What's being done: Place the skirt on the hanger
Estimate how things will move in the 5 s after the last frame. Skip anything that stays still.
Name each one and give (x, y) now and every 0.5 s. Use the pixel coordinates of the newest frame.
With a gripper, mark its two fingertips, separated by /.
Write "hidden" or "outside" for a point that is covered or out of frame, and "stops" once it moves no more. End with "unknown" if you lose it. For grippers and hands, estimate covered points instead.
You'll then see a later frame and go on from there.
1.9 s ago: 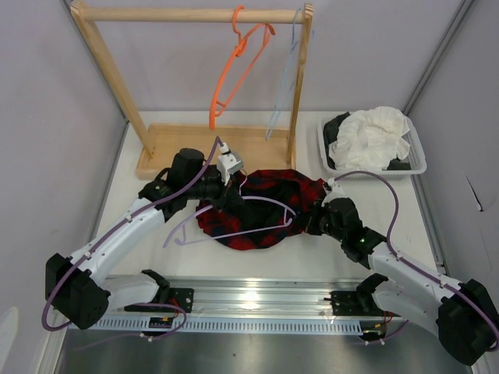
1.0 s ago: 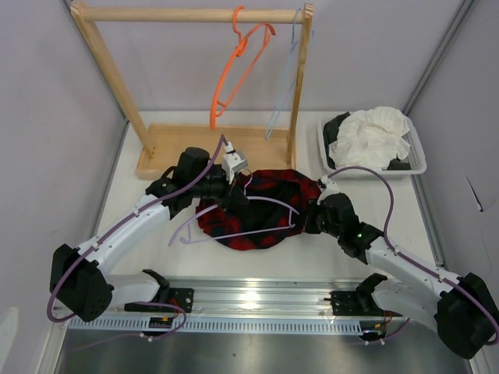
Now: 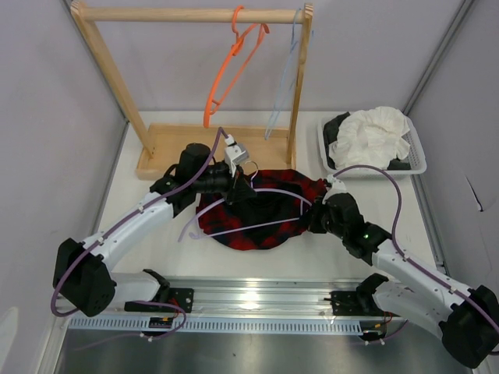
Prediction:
lilac plastic hanger: (249, 209) (253, 210) (256, 214) (256, 216) (257, 214) (257, 214) (257, 214) (257, 214) (260, 211) (269, 203) (270, 201)
robot's left gripper: (256, 192)/(256, 193) (260, 193)/(260, 193) (262, 198)/(263, 199) (263, 200)/(263, 200) (264, 198)/(264, 198) (264, 197)/(265, 198) (264, 200)/(264, 201) (263, 195)/(266, 199) (253, 186)/(260, 193) (238, 174)/(248, 182) (211, 169)/(224, 171)
robot's right gripper: (300, 218)/(301, 218) (299, 209)/(311, 209) (278, 197)/(292, 190) (266, 195)/(277, 186) (267, 200)/(277, 190) (267, 203)/(277, 194) (270, 202)/(272, 199) (274, 202)/(276, 200) (270, 197)/(272, 194) (287, 194)/(288, 193) (288, 194)/(290, 193)

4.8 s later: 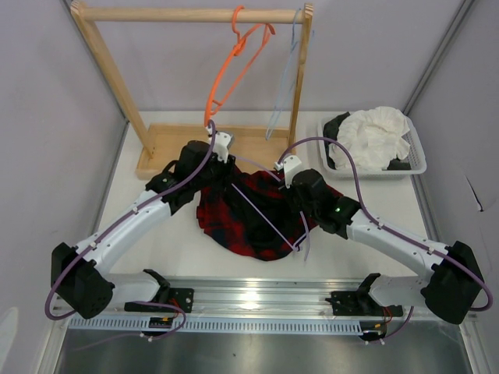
red and black plaid skirt: (264, 213) (263, 212) (262, 212) (262, 213) (262, 213) (262, 213) (263, 214) (264, 216) (266, 219) (272, 224) (274, 224)
lilac plastic hanger: (271, 200) (270, 202) (269, 203) (271, 203) (273, 202) (273, 202) (269, 205) (269, 208) (273, 210) (277, 210) (279, 208)
orange plastic hanger: (235, 67) (233, 62) (236, 63) (238, 67) (242, 68) (248, 68) (244, 68) (244, 68) (247, 68) (242, 69) (248, 68)
robot's left gripper: (223, 172)/(234, 176) (200, 161)/(215, 161) (207, 157)/(219, 157) (224, 159)/(231, 161) (226, 158)/(232, 160) (219, 157)/(228, 159) (209, 155)/(220, 156) (231, 169)/(236, 172) (236, 177)/(240, 179) (241, 181)/(241, 181) (243, 181)/(243, 181)

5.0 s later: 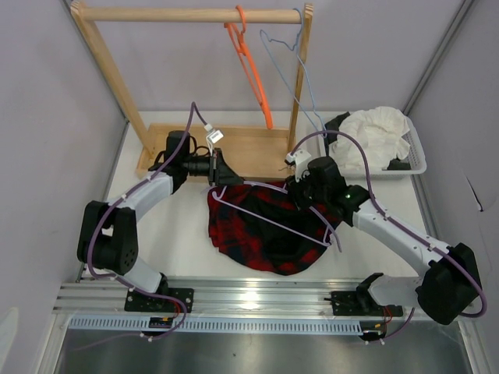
lilac plastic hanger: (279, 208) (281, 208) (282, 207) (282, 205) (284, 203) (283, 205) (284, 203) stops
robot's left gripper: (244, 181)/(244, 182) (247, 182)/(247, 182) (248, 180)/(248, 180) (248, 179)/(248, 179) (248, 179)/(248, 179) (242, 175)/(246, 177) (213, 160)/(224, 162) (224, 205)/(235, 208) (238, 214)/(249, 218) (241, 214)/(247, 215) (230, 210)/(230, 210)
robot's right gripper: (288, 199)/(293, 195) (282, 187)/(291, 183) (283, 182)/(291, 182) (279, 190)/(283, 192) (280, 190)/(281, 191) (281, 190)/(281, 190) (284, 188)/(285, 188) (285, 186)/(286, 186) stops

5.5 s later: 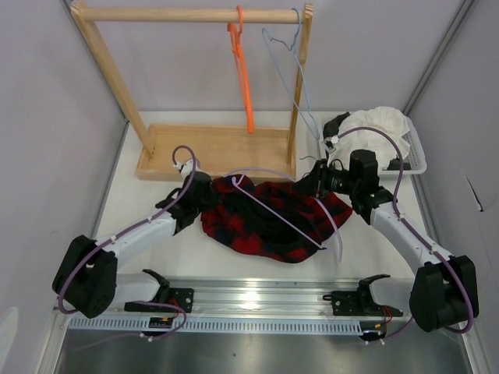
lilac plastic hanger: (289, 202) (288, 210) (289, 213) (289, 210) (291, 207) (292, 207) (292, 211) (295, 214) stops
robot's left gripper: (216, 196)/(216, 196) (219, 190)/(219, 190) (221, 188)/(221, 188) (223, 186)/(223, 186) (226, 185)/(226, 185) (229, 185)/(229, 185) (234, 188)/(234, 188) (235, 189)/(235, 189) (235, 192)/(235, 192) (237, 185)/(243, 185) (247, 189)/(253, 191)
robot's right gripper: (292, 186)/(293, 186) (288, 197)/(289, 196) (288, 200)/(290, 199) (290, 195)/(291, 195) (292, 197)/(294, 196) (296, 190)/(298, 190) (296, 196)/(297, 196) (299, 202)/(301, 202) stops

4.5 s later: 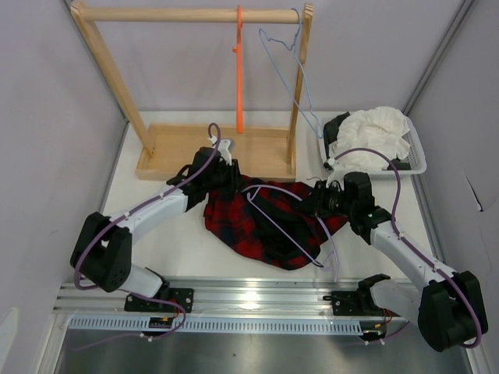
orange plastic hanger: (239, 69) (247, 69) (249, 66) (246, 66) (245, 68) (243, 69) (238, 69) (237, 68) (237, 66) stops
robot's left gripper: (239, 184)/(245, 185) (247, 190)/(253, 193) (236, 193)/(242, 196) (239, 195)/(242, 196) (245, 195)/(245, 195) (246, 194)/(246, 194) (244, 193)/(245, 194) (240, 193)/(245, 197) (241, 194)/(246, 197) (239, 194)/(243, 197) (241, 197)/(241, 197)

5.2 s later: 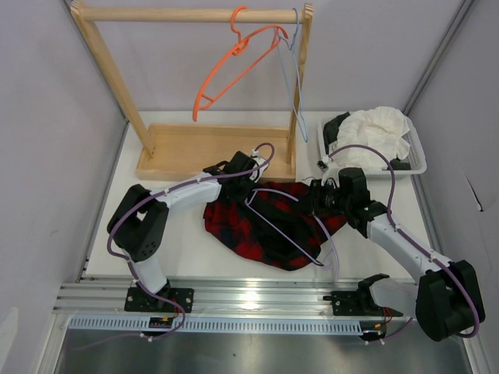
red and black plaid skirt: (273, 221) (273, 221) (273, 221) (274, 220) (274, 219) (274, 217) (273, 216) (273, 217) (274, 217) (277, 217) (281, 215)
lilac plastic hanger: (293, 218) (292, 217) (292, 214) (295, 209) (297, 208) (298, 206) (297, 205) (297, 204) (296, 200) (295, 191) (293, 188)
robot's left gripper: (242, 197)/(242, 197) (244, 196)/(244, 196) (244, 197)/(244, 197) (245, 195)/(245, 195) (246, 189)/(247, 190) (244, 184)/(248, 187) (236, 173)/(244, 177) (226, 170)/(235, 173) (228, 170)/(234, 171) (221, 159)/(230, 162) (219, 149)/(230, 155)
robot's right gripper: (295, 206)/(296, 206) (294, 205)/(296, 205) (294, 200)/(296, 200) (297, 194)/(299, 194) (299, 195)/(301, 195) (301, 194)/(302, 193) (301, 193)/(303, 192) (301, 193)/(303, 192) (302, 191)/(304, 190) (300, 178)/(302, 176) (290, 171)/(291, 169)

